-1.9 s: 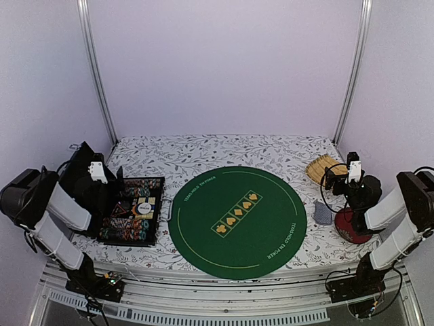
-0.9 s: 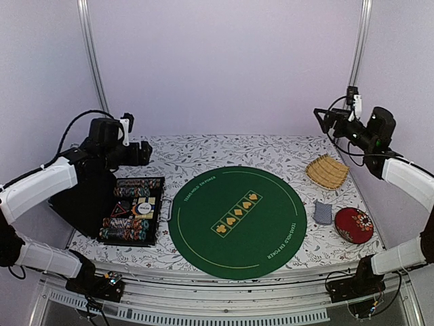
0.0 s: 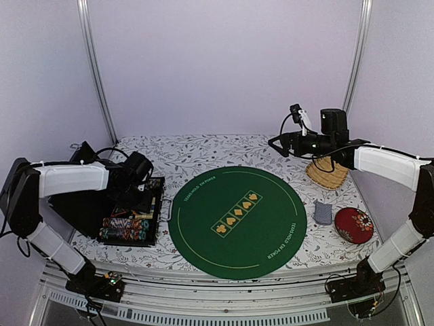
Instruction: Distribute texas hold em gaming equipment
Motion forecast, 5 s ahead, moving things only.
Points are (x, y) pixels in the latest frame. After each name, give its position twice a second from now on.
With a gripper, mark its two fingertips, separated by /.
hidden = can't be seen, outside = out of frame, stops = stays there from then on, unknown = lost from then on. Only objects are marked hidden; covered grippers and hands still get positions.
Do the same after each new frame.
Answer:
white dealer button: hidden hidden hidden hidden (187, 168) (192, 170) (252, 183) (285, 230) (287, 234) stops
robot's left gripper: (135, 206)/(150, 209) (138, 208)/(151, 210) (147, 209)/(147, 209) (150, 188)/(150, 188) (190, 176)/(190, 176) (196, 179)/(196, 179) (178, 170)/(198, 181) (174, 173)/(197, 182) (144, 187)/(168, 187) (115, 207)/(139, 202) (126, 210)/(144, 207)
robot's right gripper: (269, 143)/(285, 139) (268, 146)/(284, 142) (268, 145)/(284, 141) (265, 145)/(280, 141) (205, 157)/(204, 149) (196, 168)/(196, 168) (252, 179)/(253, 179) (289, 229)/(290, 230) (288, 212)/(303, 214) (270, 197)/(284, 197) (267, 199)/(281, 198)

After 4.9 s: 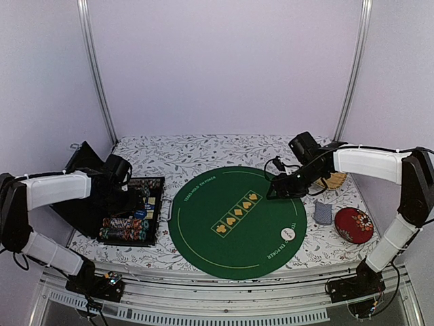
robot's left gripper: (124, 209)/(144, 206) (133, 212)/(149, 211) (136, 212)/(148, 212) (138, 212)/(145, 212) (138, 210)/(142, 210) (148, 210)/(148, 210) (144, 207)/(146, 207) (139, 205)/(139, 206) (141, 206)/(146, 210) (142, 202)/(158, 210) (130, 209)/(150, 210)

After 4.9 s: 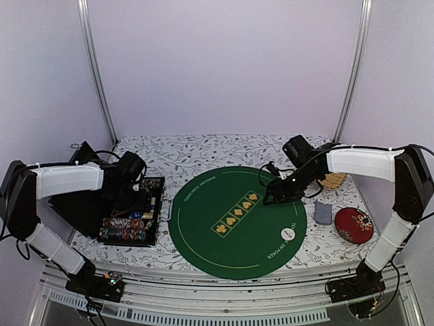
blue small blind button: (136, 213) hidden hidden hidden hidden hidden hidden hidden (193, 197) (184, 210) (182, 215)
robot's left gripper: (130, 208)/(150, 209) (131, 211)/(149, 211) (134, 212)/(146, 211) (133, 210)/(144, 210) (152, 186)/(164, 189) (193, 194)/(202, 203) (194, 191)/(204, 201) (194, 191)/(203, 201) (169, 189)/(190, 203) (129, 180)/(152, 181) (123, 196)/(140, 193)
robot's right gripper: (263, 204)/(277, 202) (263, 204)/(277, 202) (263, 204)/(277, 203) (263, 204)/(277, 203) (249, 188)/(259, 189) (205, 183)/(210, 186) (197, 190)/(200, 193) (197, 198)/(197, 199) (196, 198)/(196, 199) (184, 212)/(185, 212) (183, 211)/(190, 212)

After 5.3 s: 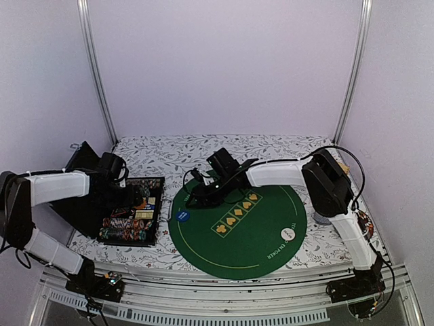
orange big blind button: (140, 203) hidden hidden hidden hidden hidden (185, 182) (205, 177) (231, 168) stops
robot's left gripper: (125, 205)/(143, 201) (131, 206)/(146, 204) (133, 205)/(144, 203) (134, 205)/(146, 203) (134, 201)/(145, 200) (158, 183)/(169, 187) (185, 179)/(194, 190) (188, 178)/(198, 190) (169, 177)/(193, 190) (154, 191)/(178, 200) (150, 190)/(174, 198)
robot's right gripper: (187, 207)/(197, 207) (190, 210)/(200, 210) (191, 210)/(201, 209) (193, 210)/(203, 210) (195, 208)/(205, 208) (204, 180)/(211, 183) (191, 173)/(196, 177) (192, 182)/(192, 182) (254, 157)/(254, 158) (243, 169)/(244, 170) (234, 167)/(235, 168)

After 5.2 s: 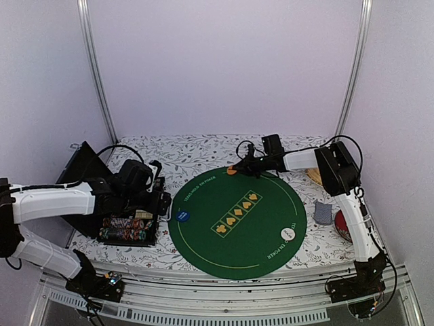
robot's left gripper: (146, 193)/(170, 201) (144, 194)/(169, 201) (142, 194)/(167, 200) (140, 198)/(160, 201) (131, 221)/(152, 228) (134, 221)/(153, 227) (139, 221)/(153, 226) (138, 222)/(151, 225) (131, 216)/(147, 219) (129, 220)/(149, 225) (135, 222)/(152, 226)
robot's right gripper: (233, 169)/(234, 170) (232, 165)/(239, 171) (243, 141)/(264, 145) (273, 128)/(297, 119) (270, 145)/(292, 134) (270, 154)/(291, 142) (270, 154)/(291, 141) (268, 154)/(288, 141) stops

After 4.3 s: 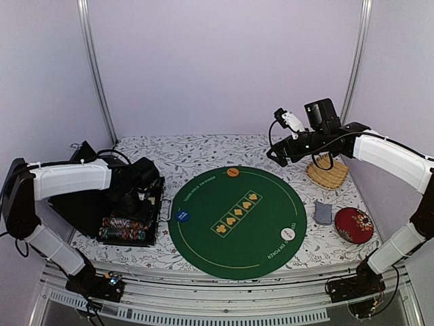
robot's left gripper: (129, 218)/(148, 223) (133, 222)/(153, 227) (134, 220)/(151, 225) (131, 221)/(150, 226) (131, 223)/(149, 229) (132, 221)/(145, 223) (135, 218)/(148, 219) (134, 219)/(154, 221) (138, 223)/(153, 224) (133, 219)/(149, 219) (136, 219)/(152, 218)
robot's right gripper: (267, 156)/(286, 143) (267, 155)/(286, 142) (266, 155)/(285, 142) (266, 157)/(285, 144) (266, 157)/(285, 145) (265, 159)/(283, 147) (265, 161)/(283, 148) stops

